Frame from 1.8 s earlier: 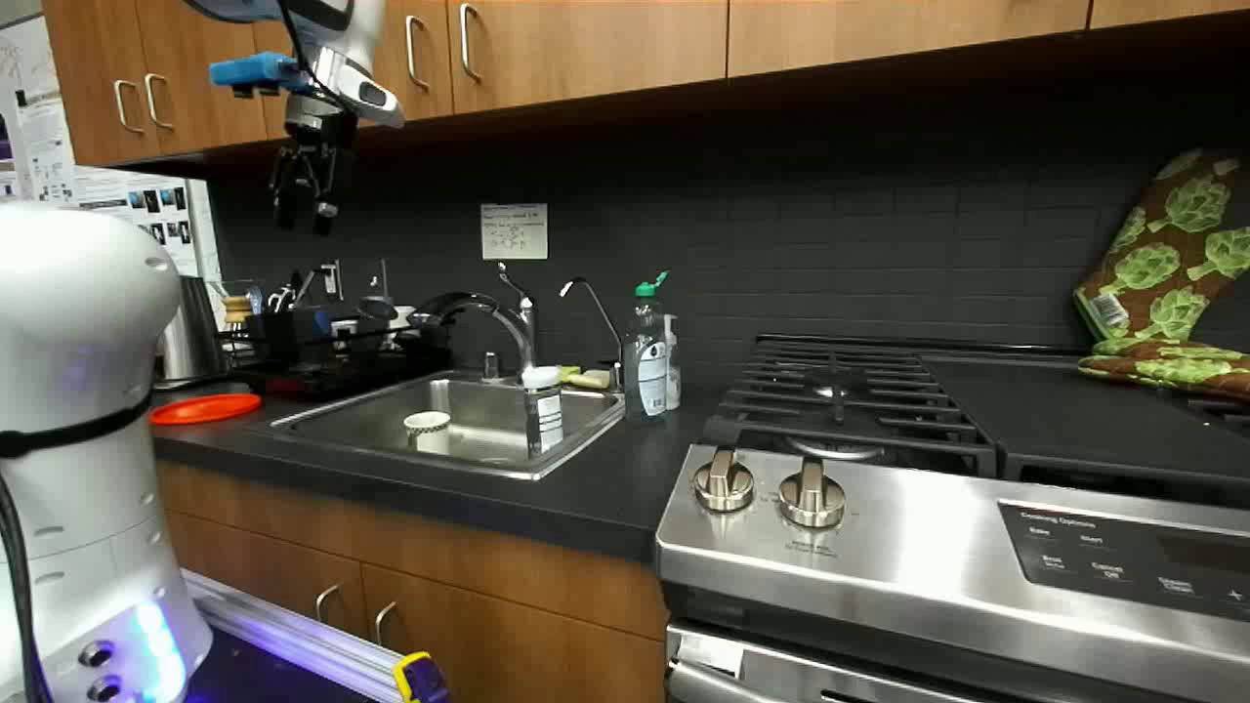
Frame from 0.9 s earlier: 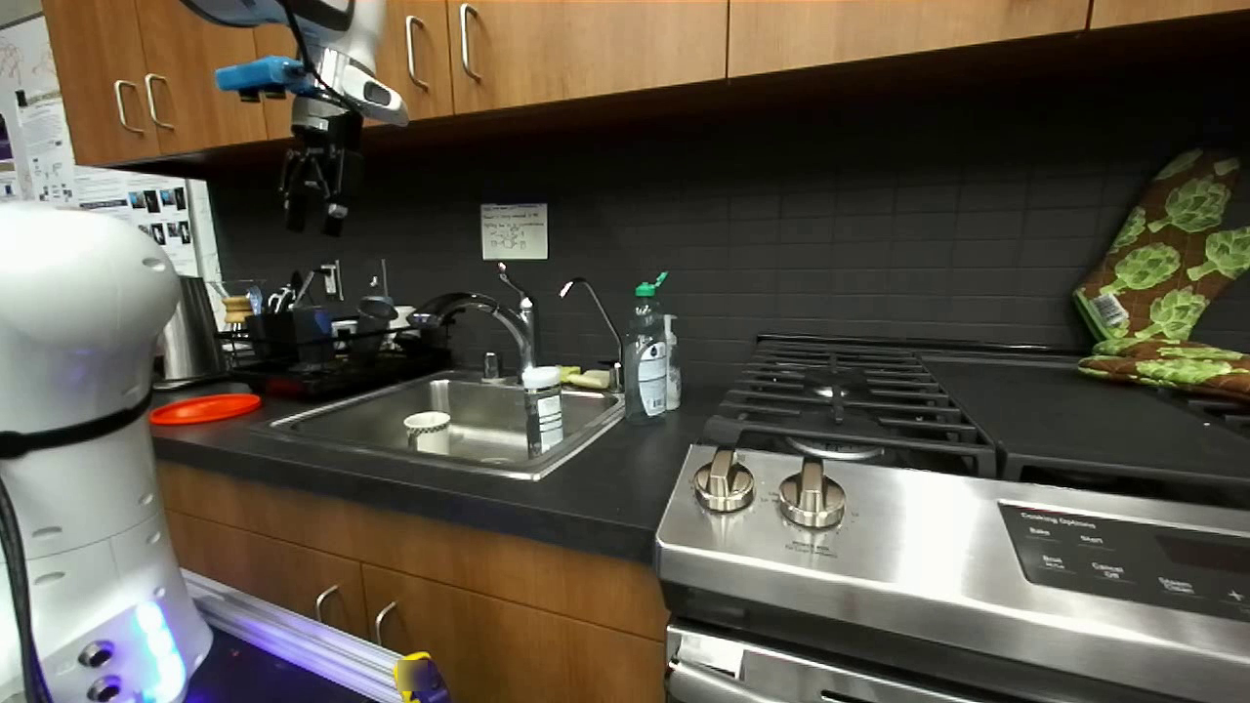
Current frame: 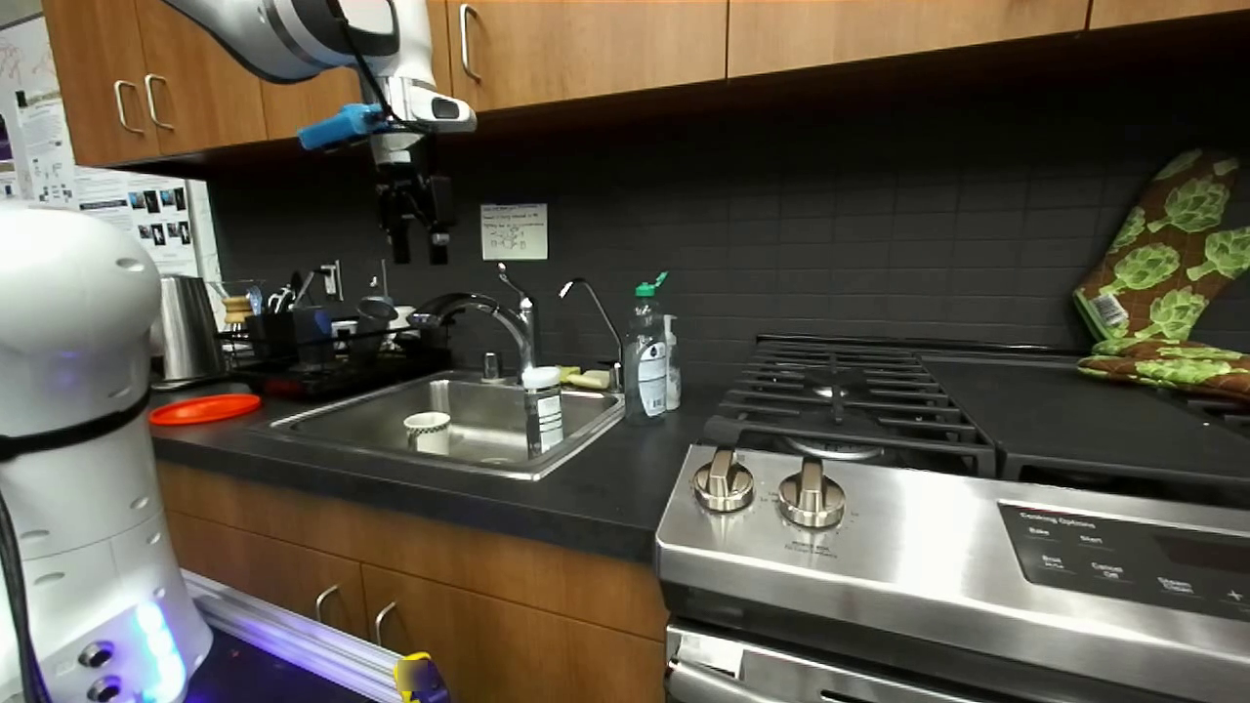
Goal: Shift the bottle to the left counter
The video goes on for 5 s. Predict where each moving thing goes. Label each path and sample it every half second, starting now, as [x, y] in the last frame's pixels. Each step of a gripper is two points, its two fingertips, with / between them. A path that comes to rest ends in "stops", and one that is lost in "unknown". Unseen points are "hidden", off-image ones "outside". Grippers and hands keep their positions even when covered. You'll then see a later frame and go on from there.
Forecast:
gripper: [440, 266]/[405, 266] [501, 276]/[466, 277] [543, 287]/[508, 286] [552, 293]/[517, 292] [552, 293]/[517, 292] [562, 299]/[527, 297] [586, 318]/[551, 314] [613, 332]/[577, 328] [630, 341]/[593, 338] [634, 350]/[598, 346] [644, 346]/[608, 343]

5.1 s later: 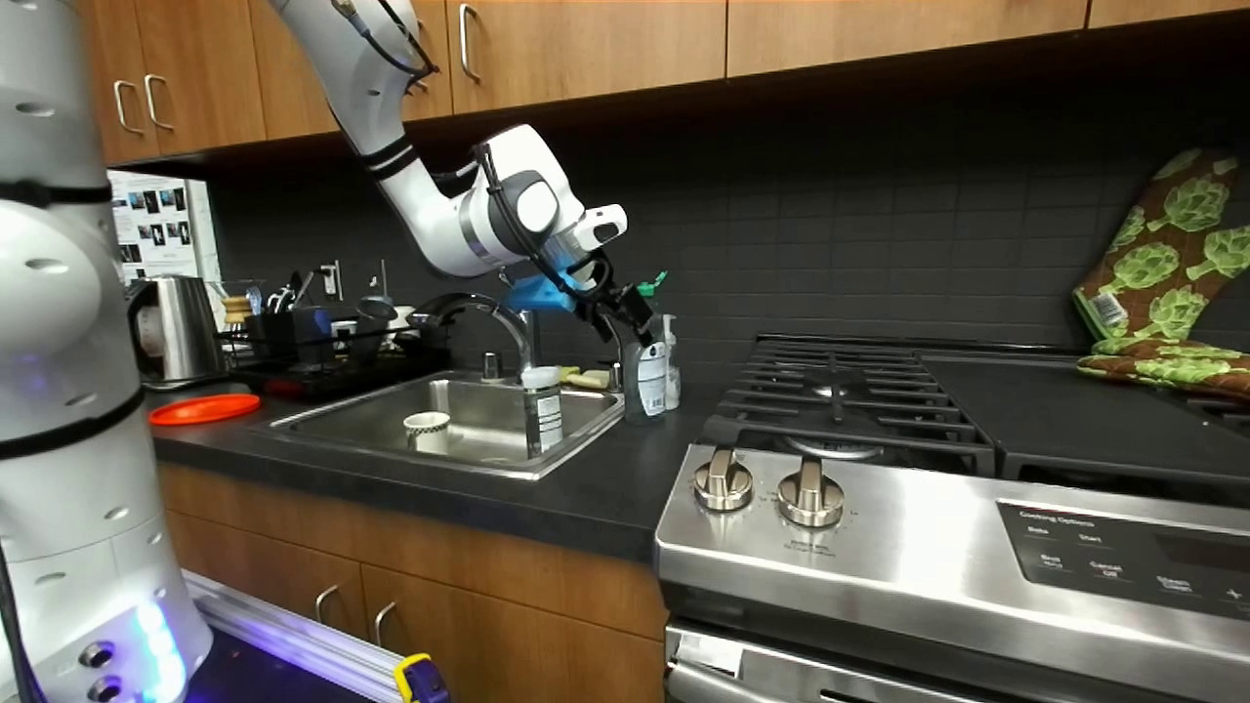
gripper: [648, 343]/[612, 340] [650, 344]/[626, 342] [642, 351]/[633, 351] [647, 352]/[635, 351] [646, 349]/[619, 344] [642, 338]/[611, 332] [657, 315]/[628, 314] [653, 330]/[628, 329] [648, 343]/[639, 342] stops

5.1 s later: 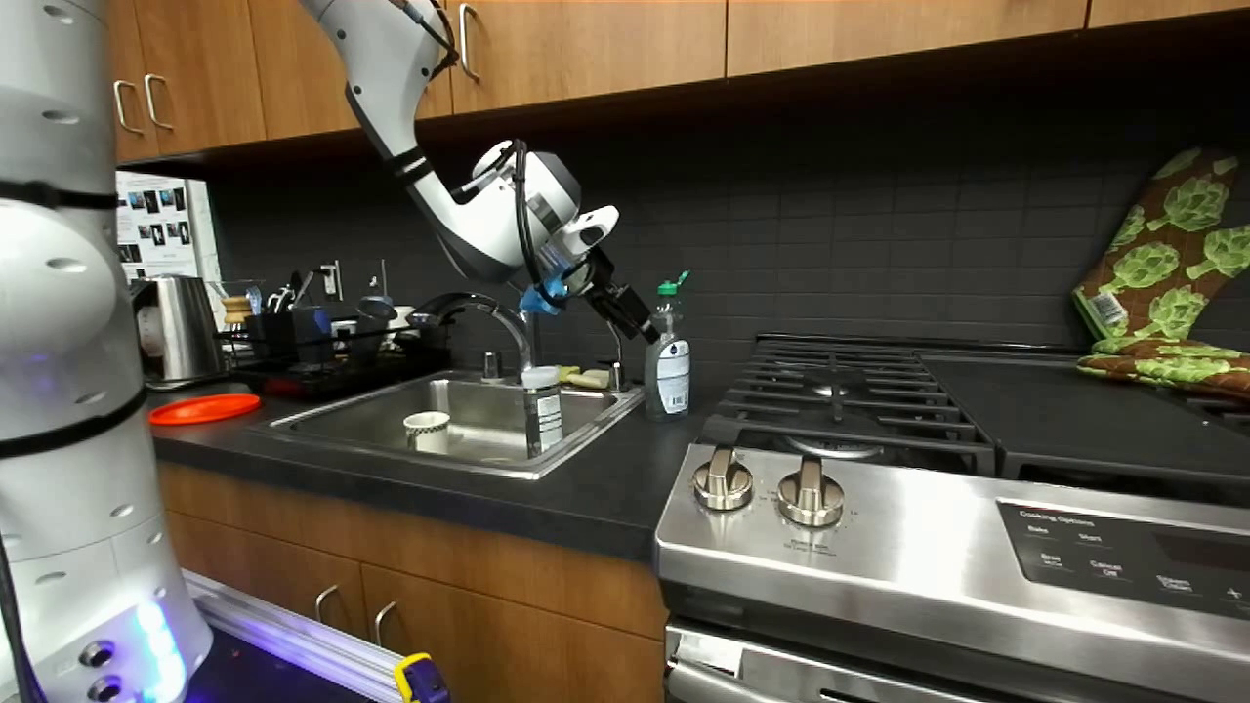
clear dish soap bottle with green cap: [666, 359] [666, 359] [666, 359] [666, 359] [670, 359] [655, 363] [627, 359] [593, 341] [553, 324] [526, 309] [484, 308]
gripper: [657, 339]/[637, 336] [664, 328]/[641, 326] [673, 329]/[649, 327] [676, 337]/[660, 335] [678, 337]/[663, 336] [666, 340]/[651, 339] [636, 333]/[622, 331] [602, 317]/[586, 315] [564, 301]/[548, 300] [538, 279]/[518, 280] [501, 278]/[478, 279]

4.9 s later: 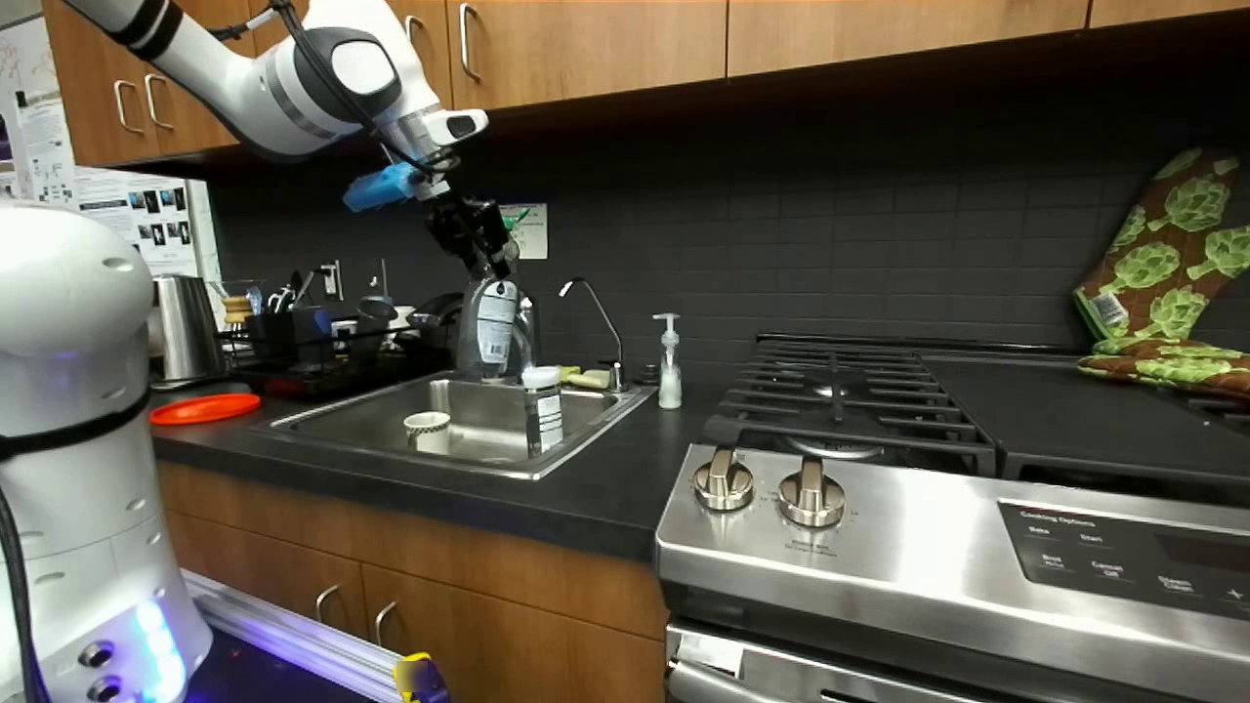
clear dish soap bottle with green cap: [490, 309] [443, 303] [394, 301] [346, 300] [299, 298] [256, 297] [239, 302] [235, 309] [230, 321] [224, 334] [225, 346]
gripper: [506, 277]/[483, 279] [463, 275]/[438, 275] [419, 274]/[390, 274] [370, 275]/[338, 273] [328, 273]/[294, 270] [286, 273]/[248, 267] [271, 279]/[232, 273] [264, 287]/[223, 284] [256, 289]/[216, 286] [239, 307]/[199, 307] [241, 327]/[202, 332]

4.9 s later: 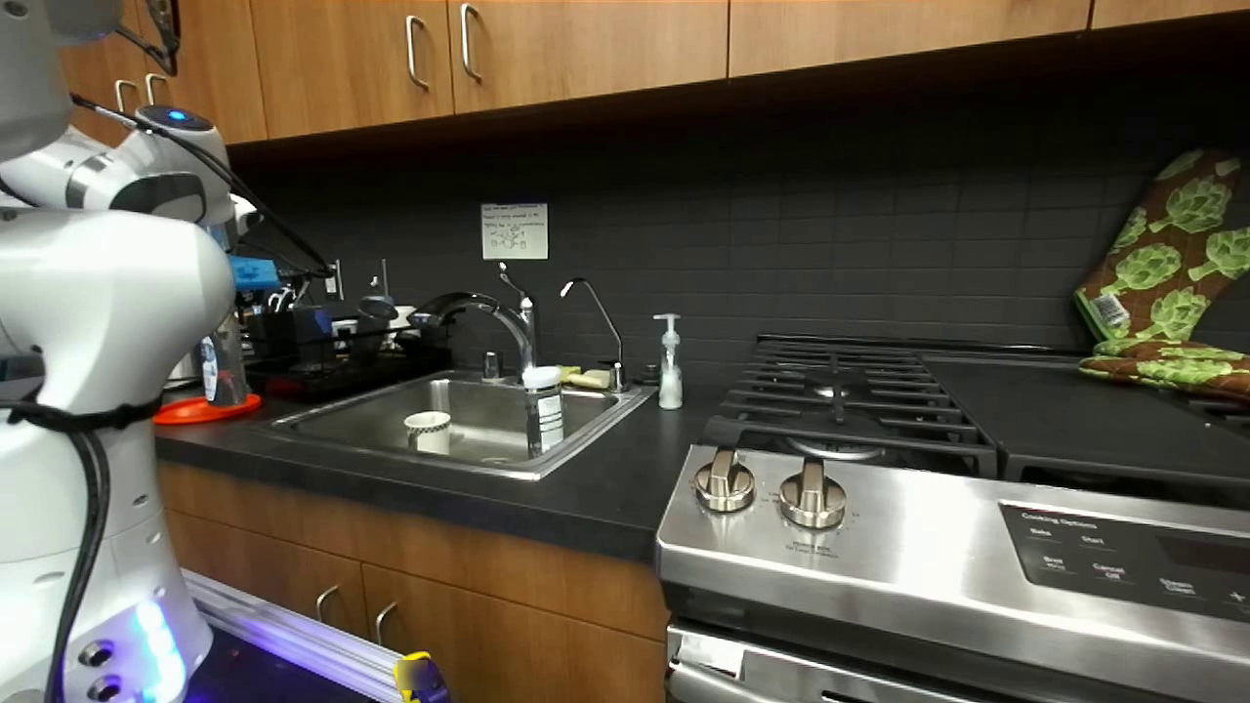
clear dish soap bottle with green cap: [223, 344] [231, 353] [236, 353] [244, 355] [251, 355] [256, 355] stops
gripper: [238, 323]/[199, 327] [244, 330]/[206, 337] [248, 331]/[211, 339] [258, 331]/[222, 339] [264, 336]/[229, 344] [270, 335]/[232, 344] [278, 339]/[221, 353] [288, 344]/[233, 362] [294, 352]/[240, 371] [348, 359]/[300, 380] [398, 353]/[352, 374]

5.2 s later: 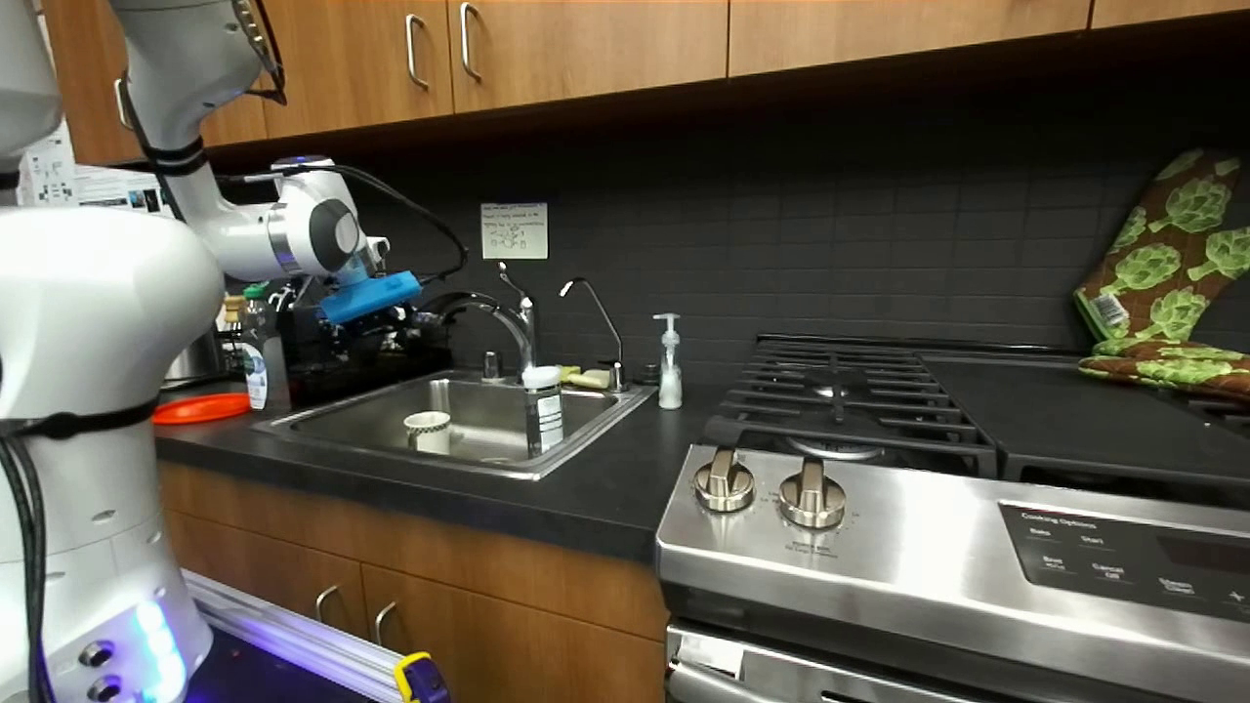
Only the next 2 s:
gripper: [406, 349]/[359, 368] [363, 321]/[306, 338] [350, 302]/[293, 318] [369, 303]/[312, 319] [369, 294]/[315, 306]

